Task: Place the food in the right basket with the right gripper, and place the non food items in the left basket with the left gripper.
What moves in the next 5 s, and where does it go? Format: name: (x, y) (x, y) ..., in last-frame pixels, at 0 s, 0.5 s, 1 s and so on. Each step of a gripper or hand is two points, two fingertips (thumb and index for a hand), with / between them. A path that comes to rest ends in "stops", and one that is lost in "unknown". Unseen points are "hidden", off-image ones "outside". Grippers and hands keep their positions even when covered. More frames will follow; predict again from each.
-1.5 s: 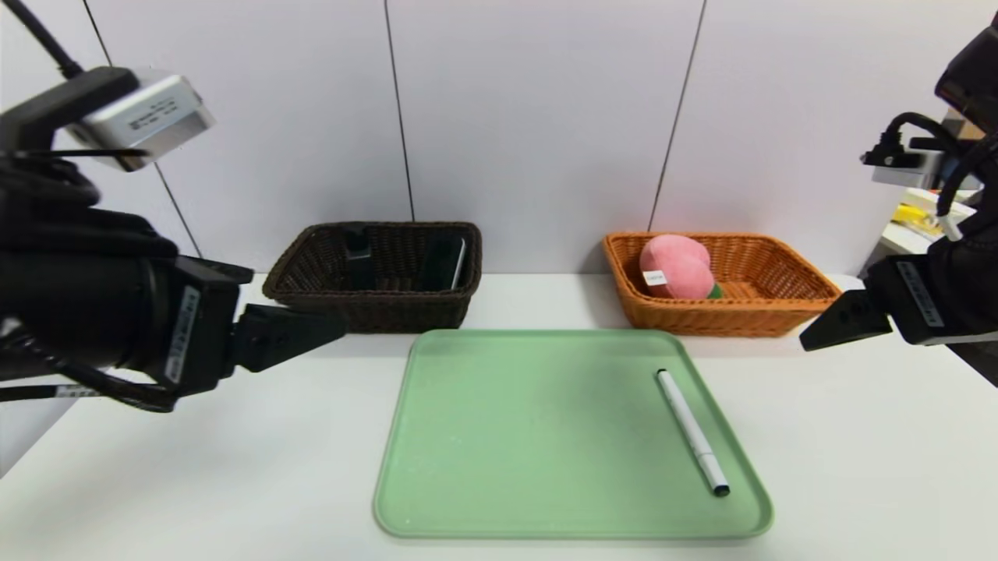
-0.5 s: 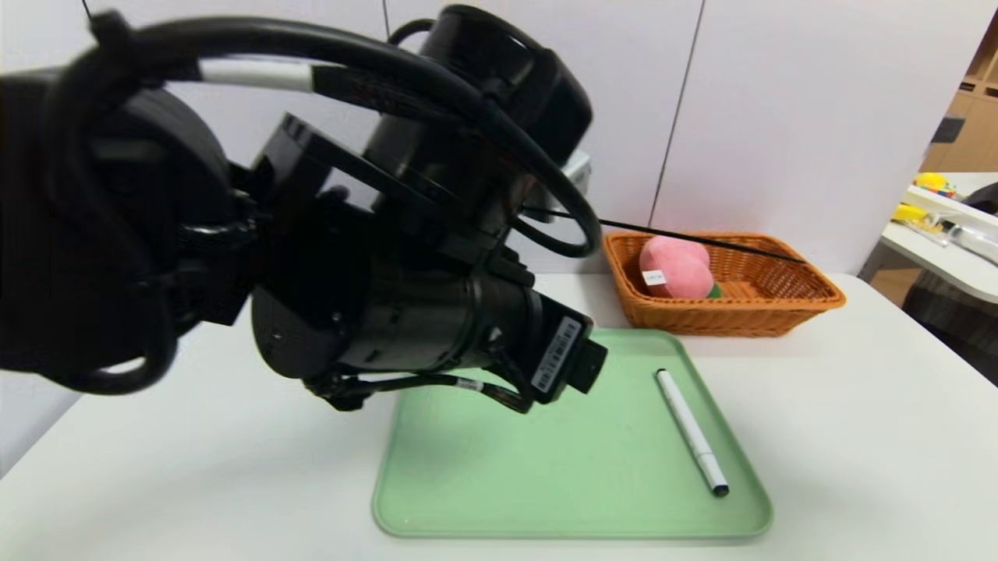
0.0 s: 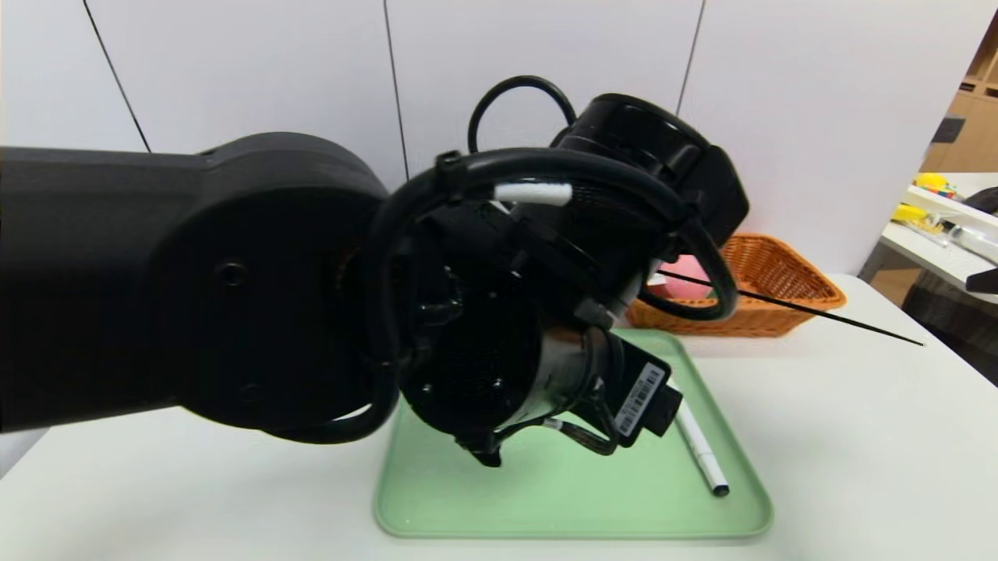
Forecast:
left gripper: (663, 400)/(649, 393) (679, 407)/(647, 400) (695, 414)/(644, 408) (710, 422)/(643, 416) (724, 434)/(657, 433) (727, 437)/(663, 437) (725, 439)/(666, 439) (717, 433)/(664, 435) (709, 430)/(663, 432) (710, 432)/(670, 434) (707, 433)/(678, 435)

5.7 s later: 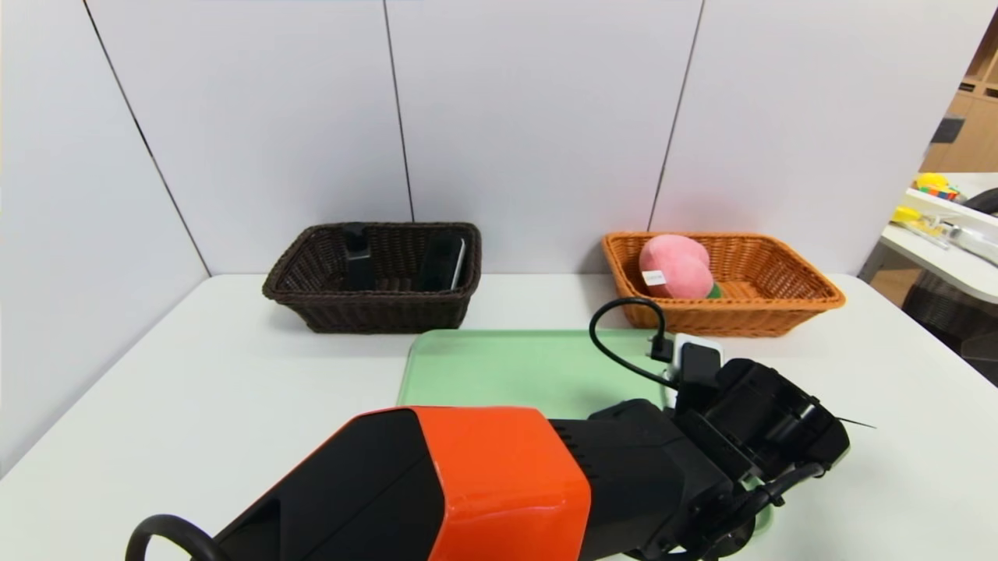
white marker pen: hidden (686, 429) hidden hidden (432, 265) (410, 258) (385, 249) (395, 268) (403, 280) stops
left gripper: (700, 433)/(685, 435) (692, 424)/(677, 426) (685, 402)/(669, 404) (639, 358)/(624, 358) (464, 271)/(448, 271) (418, 254)/(402, 254) (393, 249)/(377, 249) (403, 265)/(388, 265) (412, 272)/(391, 272) (425, 239)/(395, 239) (421, 152)/(397, 150)
human hand on the left: outside outside (961, 203)/(911, 198) (943, 223)/(911, 213) (960, 212)/(916, 211) (960, 205)/(918, 204) (957, 198)/(920, 196) (947, 199)/(911, 198) (943, 198)/(913, 196) (935, 195)/(915, 191) (945, 193)/(918, 189)

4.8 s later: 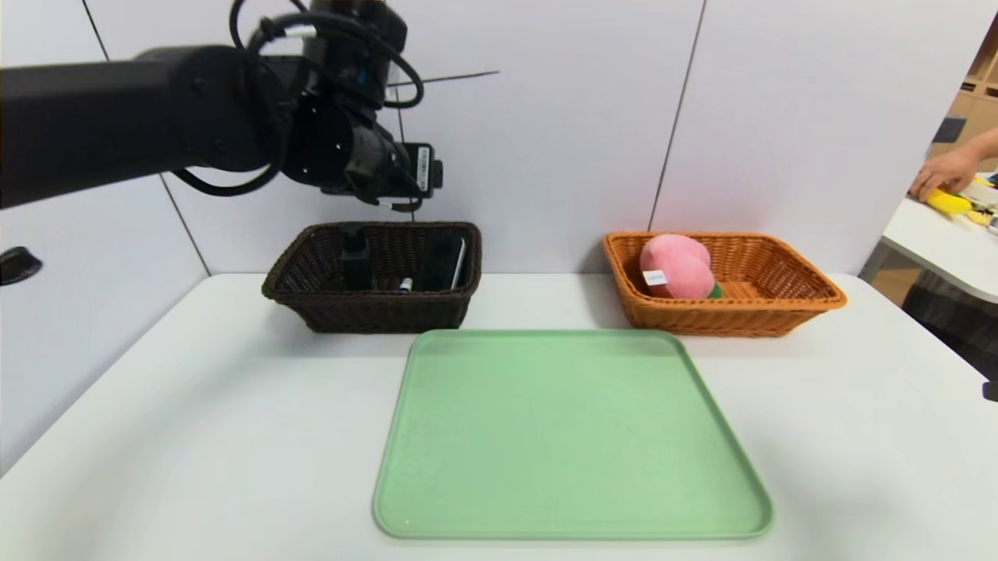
left gripper: (438, 178)/(407, 178) (382, 122)/(367, 115) (126, 167)/(123, 157) outside outside outside outside outside outside outside outside
human hand on the left: (945, 193)/(917, 198) (945, 192)/(919, 176) (948, 181)/(925, 173) outside outside outside outside outside outside outside outside

